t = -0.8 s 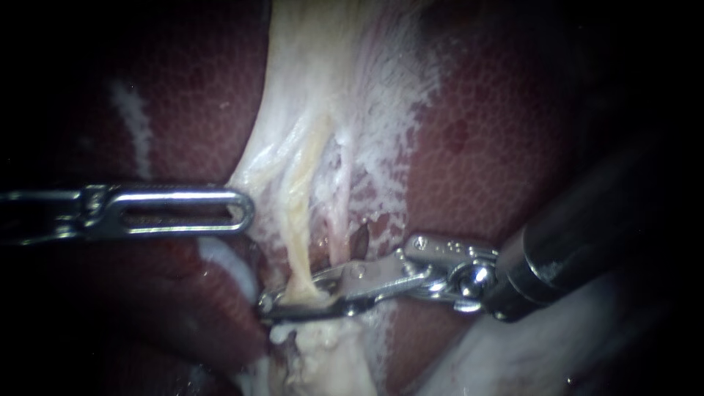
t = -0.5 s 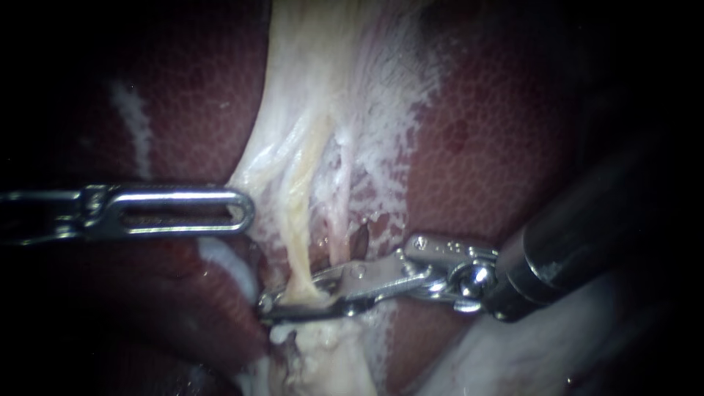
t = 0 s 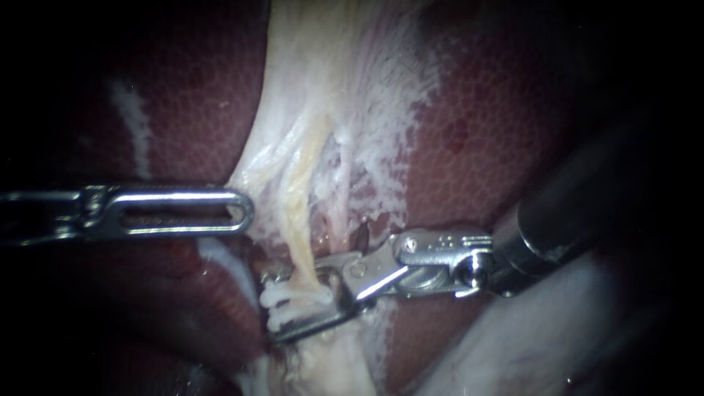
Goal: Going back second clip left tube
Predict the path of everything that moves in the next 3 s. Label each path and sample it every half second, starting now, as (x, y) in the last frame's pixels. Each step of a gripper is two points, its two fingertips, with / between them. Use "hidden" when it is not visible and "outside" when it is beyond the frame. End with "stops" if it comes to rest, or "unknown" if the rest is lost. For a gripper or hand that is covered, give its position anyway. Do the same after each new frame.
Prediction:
white surgical clip: (296, 295) (298, 291) (300, 296) (301, 297) (305, 297) (311, 296) (317, 296)
left gripper: (253, 213)/(248, 206) (253, 213)/(248, 206) (252, 213)/(246, 206) (252, 213)/(246, 206) (255, 217)/(250, 209) (279, 219)/(274, 211) (298, 220)/(293, 213)
right gripper: (260, 273)/(272, 337) (259, 265)/(272, 332) (332, 239)/(341, 310) (410, 192)/(420, 274) (421, 189)/(430, 271) stops

